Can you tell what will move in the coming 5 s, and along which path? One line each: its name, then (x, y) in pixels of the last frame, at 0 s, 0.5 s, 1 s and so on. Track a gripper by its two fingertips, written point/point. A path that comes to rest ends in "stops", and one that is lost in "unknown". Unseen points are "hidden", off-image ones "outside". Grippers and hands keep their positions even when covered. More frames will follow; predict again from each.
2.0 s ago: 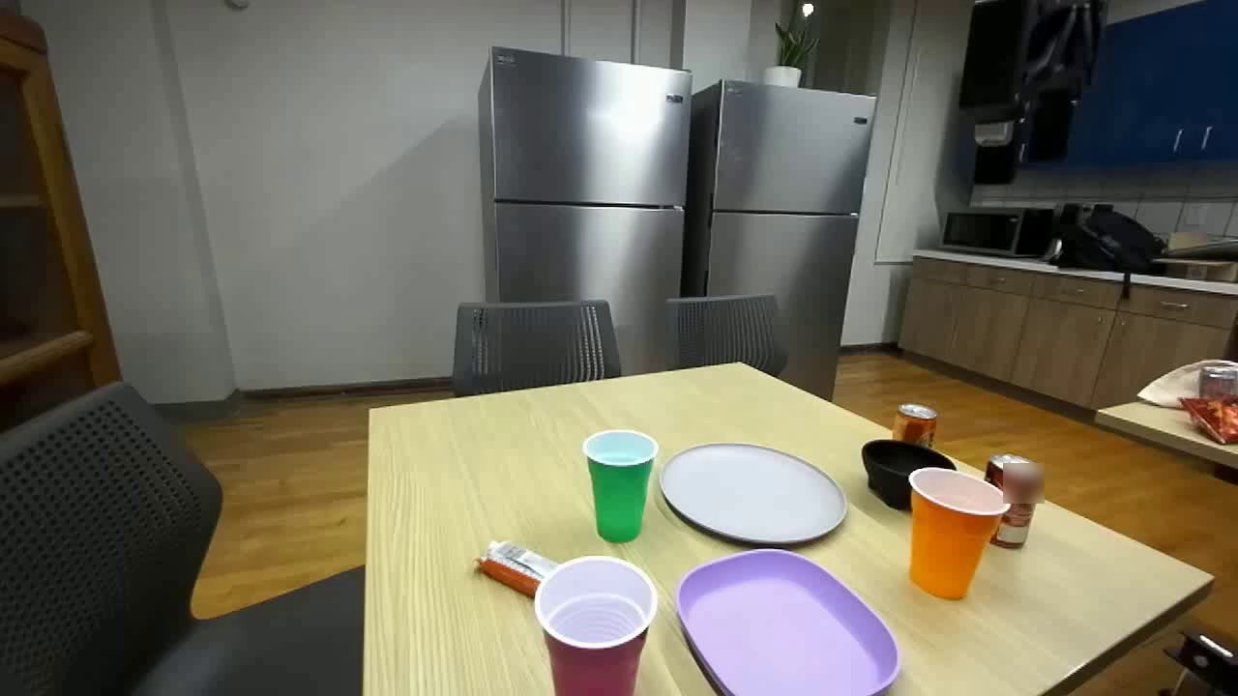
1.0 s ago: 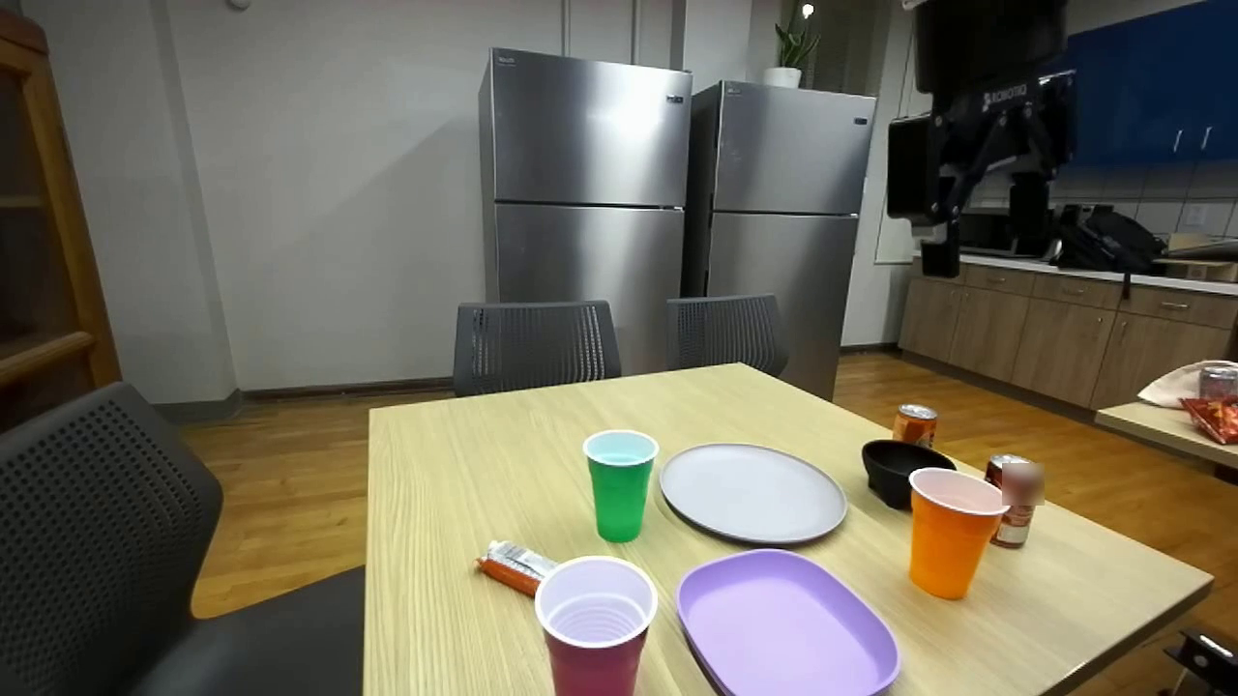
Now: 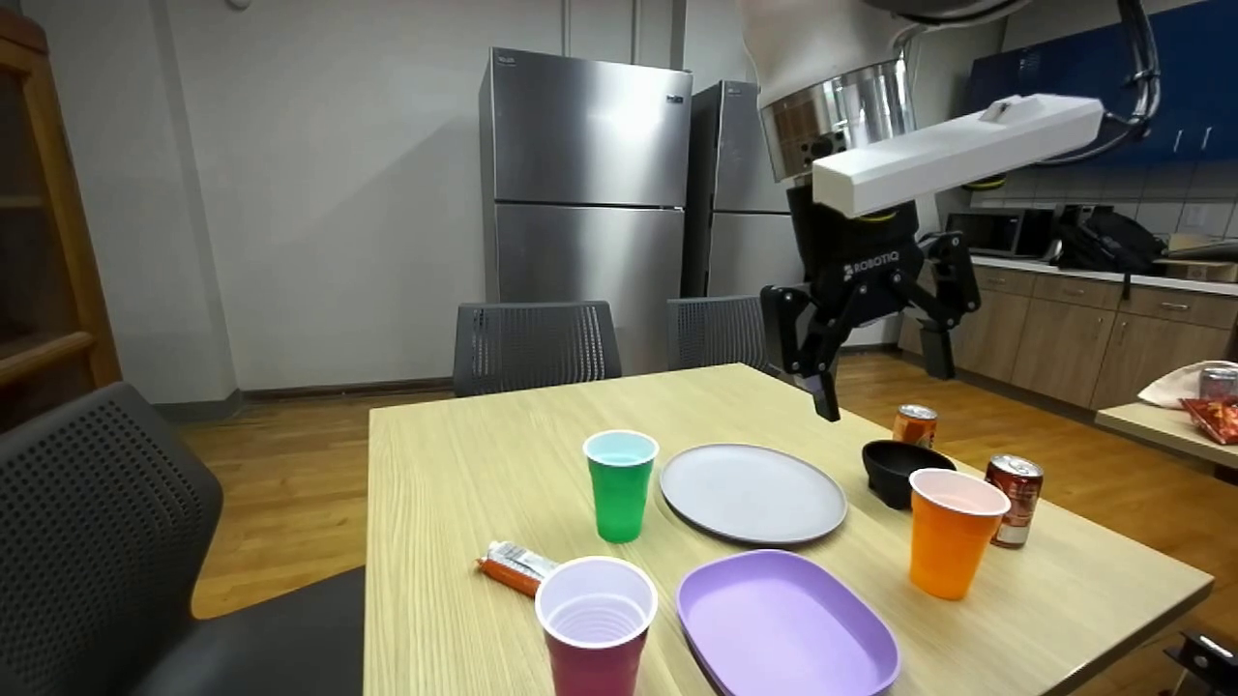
purple plastic cup: (596, 636) (596, 636) (596, 636) (596, 636) (596, 636) (596, 636) (596, 636) (596, 636) (596, 636) (587, 632) (570, 613)
gripper: (931, 374)/(833, 414) (931, 376)/(833, 414) (860, 398)/(764, 433) (803, 448)/(711, 481) (758, 491)/(668, 530) (716, 520)/(623, 558) (699, 552)/(605, 594) (691, 567)/(599, 612) (677, 585)/(621, 612) (643, 591)/(634, 595) (617, 572)/(612, 574)

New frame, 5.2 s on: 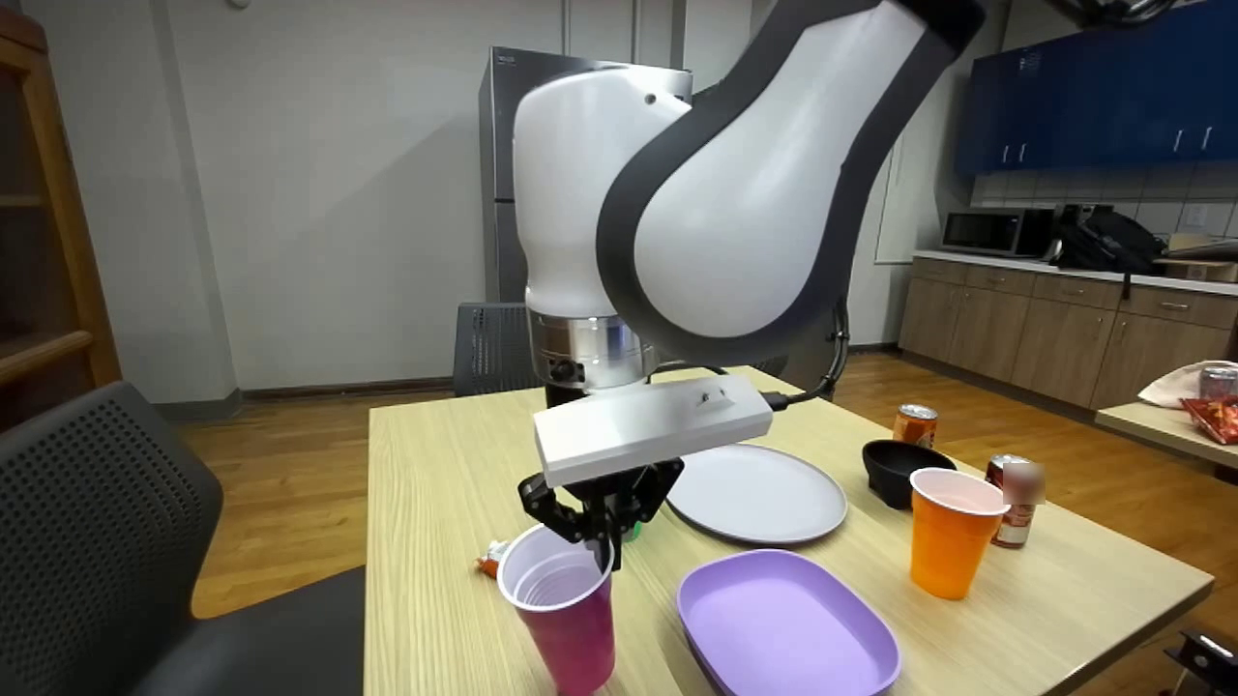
purple plastic cup: (563, 605) (564, 524) (611, 448) (681, 420) (745, 420) (775, 437) (787, 453) (780, 460) (758, 466) (753, 471) (763, 475)
gripper: (610, 561)/(605, 563) (613, 486)/(608, 487) (655, 418)/(650, 419) (722, 394)/(718, 394) (783, 397)/(779, 397) (816, 411)/(811, 411) (825, 431)/(821, 431) (821, 441)/(817, 441) (792, 446)/(788, 446) (786, 452)/(782, 452) (801, 455)/(784, 454)

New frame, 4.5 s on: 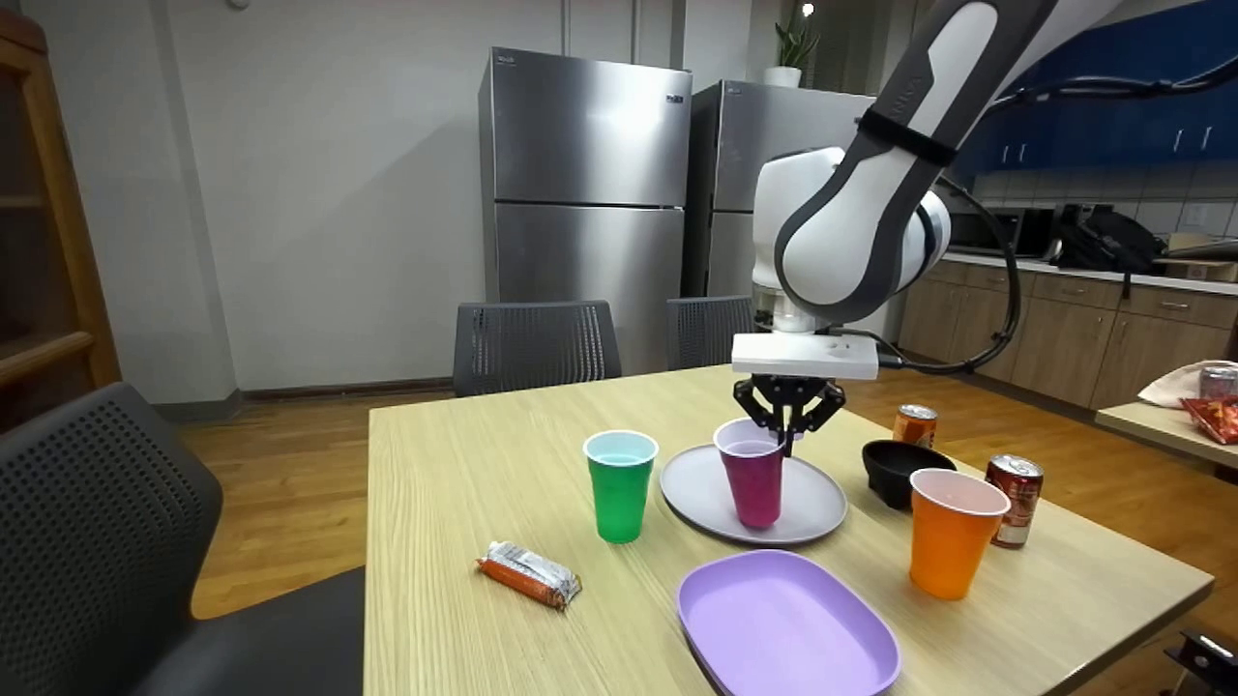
gripper: (786, 453)/(782, 453) (803, 454)/(782, 453) (825, 412)/(766, 411) (845, 374)/(774, 377) (849, 375)/(777, 378) (849, 375)/(777, 378) (830, 375)/(759, 373) (785, 370)/(716, 363) (743, 383)/(676, 376) (709, 386)/(645, 381) (699, 400)/(637, 397)

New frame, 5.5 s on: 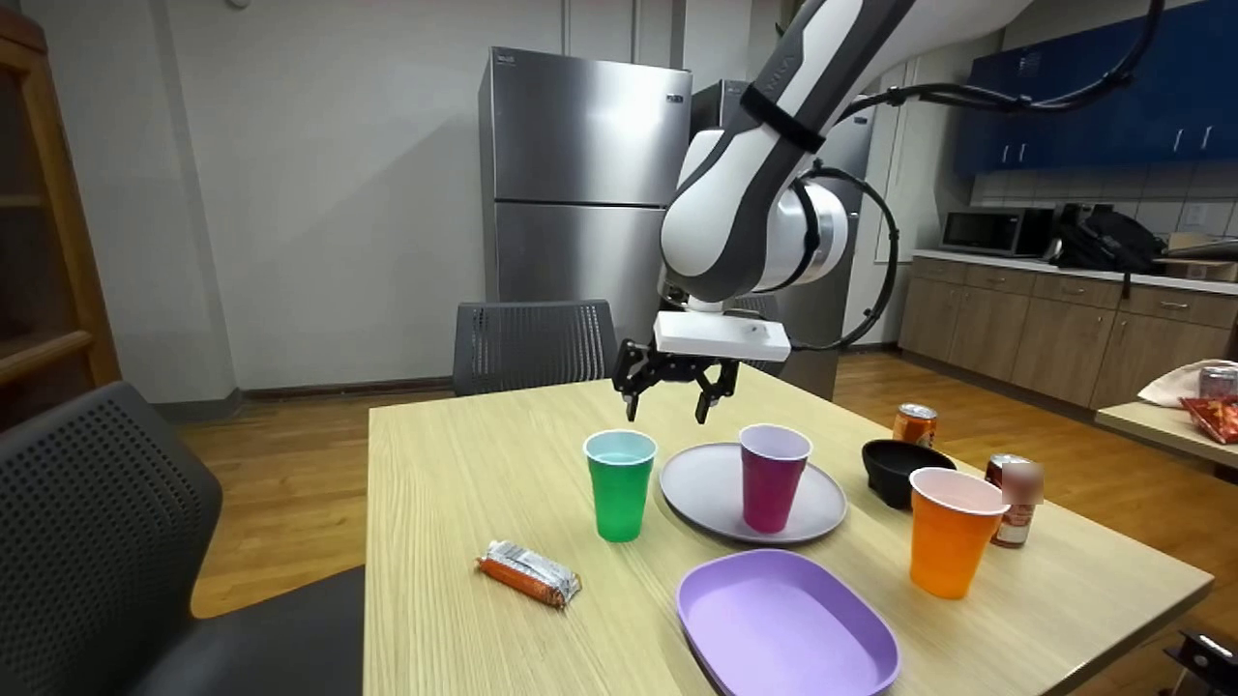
green plastic cup: (619, 483) (619, 483) (619, 483) (619, 483) (615, 477) (613, 459) (627, 428) (649, 417) (664, 415) (678, 423) (693, 431)
gripper: (696, 419)/(633, 419) (687, 432)/(624, 435) (682, 445)/(620, 450) (661, 450)/(634, 453) (645, 447)/(642, 448) (640, 434)/(637, 434) (658, 399)/(655, 399) (678, 394)/(675, 393) (695, 394)/(692, 393) (712, 394)/(709, 394) (721, 408)/(718, 408)

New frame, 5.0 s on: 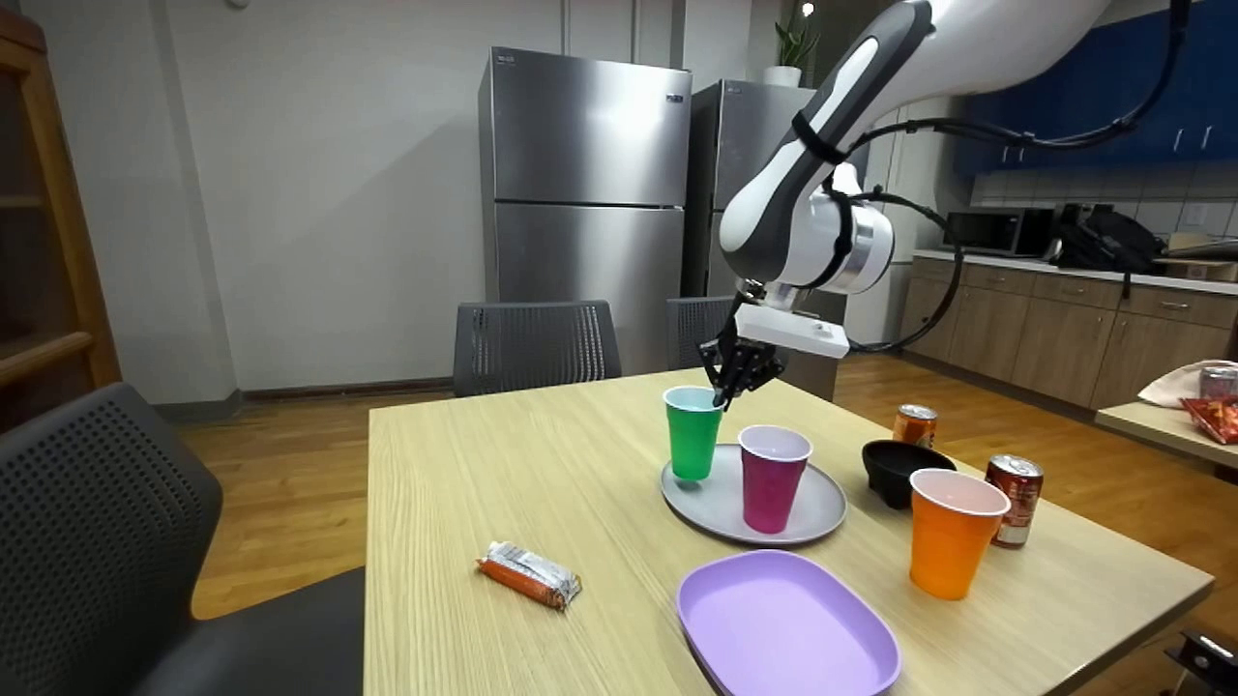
gripper: (721, 408)/(718, 408) (726, 417)/(723, 417) (736, 416)/(716, 414) (762, 390)/(713, 382) (776, 360)/(723, 351) (808, 343)/(755, 335) (853, 347)/(799, 340) (853, 347)/(799, 341) (853, 348)/(799, 341) (865, 344)/(812, 340) (910, 356)/(860, 356)

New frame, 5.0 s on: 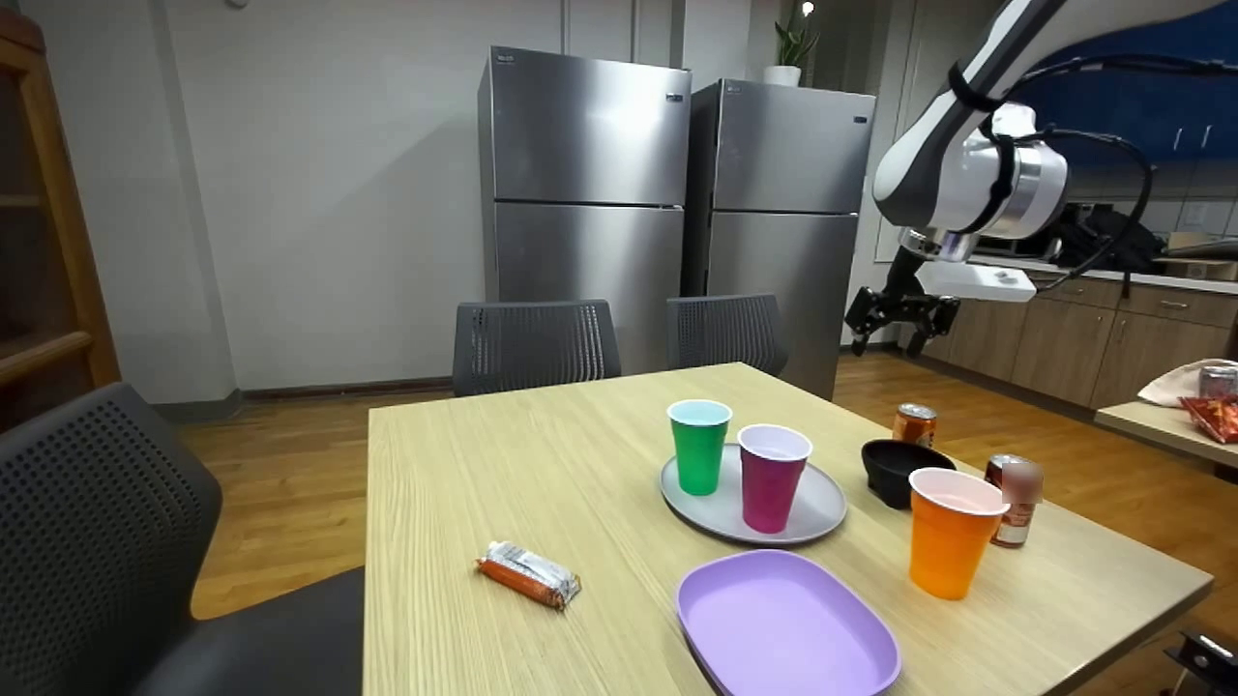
orange soda can: (911, 437) (911, 437) (911, 437) (911, 437) (911, 437) (911, 437) (901, 408) (886, 364) (871, 321) (834, 278) (812, 263)
gripper: (910, 356)/(860, 356) (950, 385)/(899, 387) (951, 396)/(901, 399) (942, 405)/(893, 409) (938, 416)/(889, 421) (927, 423)/(894, 426) (925, 421)/(892, 424) (915, 374)/(881, 374) (900, 312)/(866, 307) (856, 264)/(823, 254) (821, 255)/(790, 241)

